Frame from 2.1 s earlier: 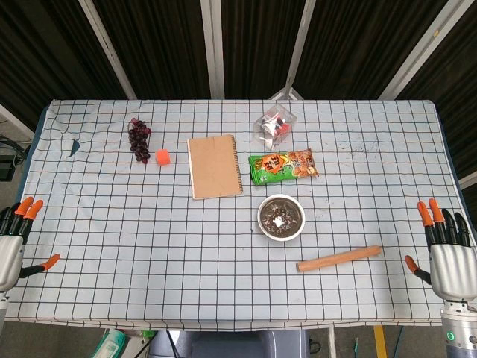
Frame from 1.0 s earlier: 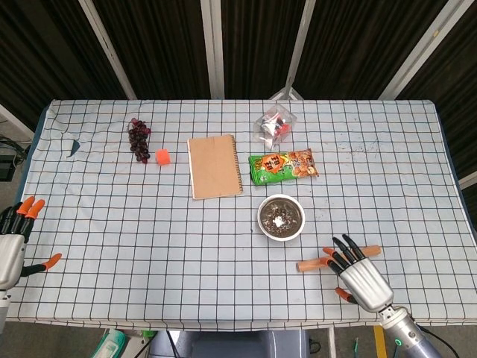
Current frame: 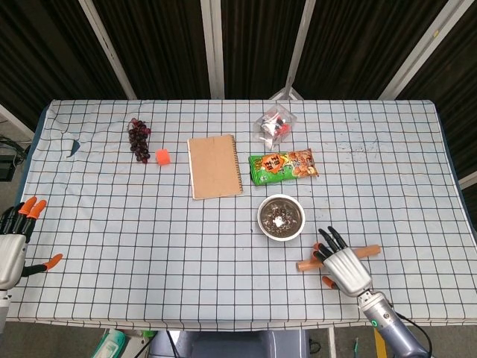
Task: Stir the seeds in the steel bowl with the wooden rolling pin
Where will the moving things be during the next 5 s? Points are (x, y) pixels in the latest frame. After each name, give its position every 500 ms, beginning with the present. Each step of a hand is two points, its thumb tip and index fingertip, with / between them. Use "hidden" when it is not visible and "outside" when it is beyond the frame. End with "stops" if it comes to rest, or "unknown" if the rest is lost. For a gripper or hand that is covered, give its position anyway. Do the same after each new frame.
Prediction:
wooden rolling pin: (338, 258) (338, 258) (338, 258) (338, 259) (338, 261) (339, 263) (339, 260) (348, 239) (365, 196) (350, 188) (328, 188)
right robot hand: (323, 277)/(312, 257) (318, 274)/(310, 254) (315, 271)/(308, 255) (312, 271)/(307, 258) (311, 272)/(308, 260) (311, 272)/(308, 260) (312, 268)/(311, 257) (326, 239)/(328, 227) (361, 185)/(374, 177) (351, 179)/(368, 170) (329, 179)/(345, 170)

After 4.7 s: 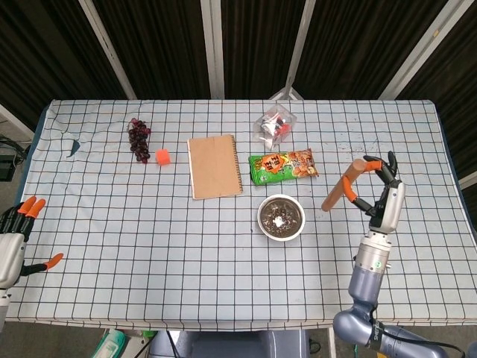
wooden rolling pin: (343, 186) (318, 190) (306, 193) (296, 197) (292, 201) (291, 198) (294, 195) (292, 199) (292, 202) (291, 202) (297, 194)
right robot hand: (344, 177)/(362, 169) (318, 181)/(333, 172) (306, 185)/(321, 176) (296, 189)/(310, 180) (291, 192)/(305, 183) (291, 190)/(305, 181) (295, 186)/(308, 179) (294, 190)/(308, 182) (294, 193)/(307, 186) (292, 193)/(306, 186) (297, 187)/(312, 177)

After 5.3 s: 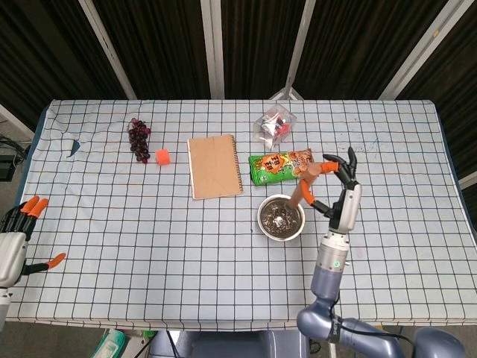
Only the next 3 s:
wooden rolling pin: (303, 186) (355, 198) (382, 239) (374, 251) (366, 248) (362, 246) (359, 247)
right robot hand: (303, 181)/(318, 169) (346, 198)/(355, 184) (355, 241)/(358, 228) (348, 259)/(348, 246) (346, 258)/(343, 244) (350, 253)/(342, 230) (375, 246)/(370, 208)

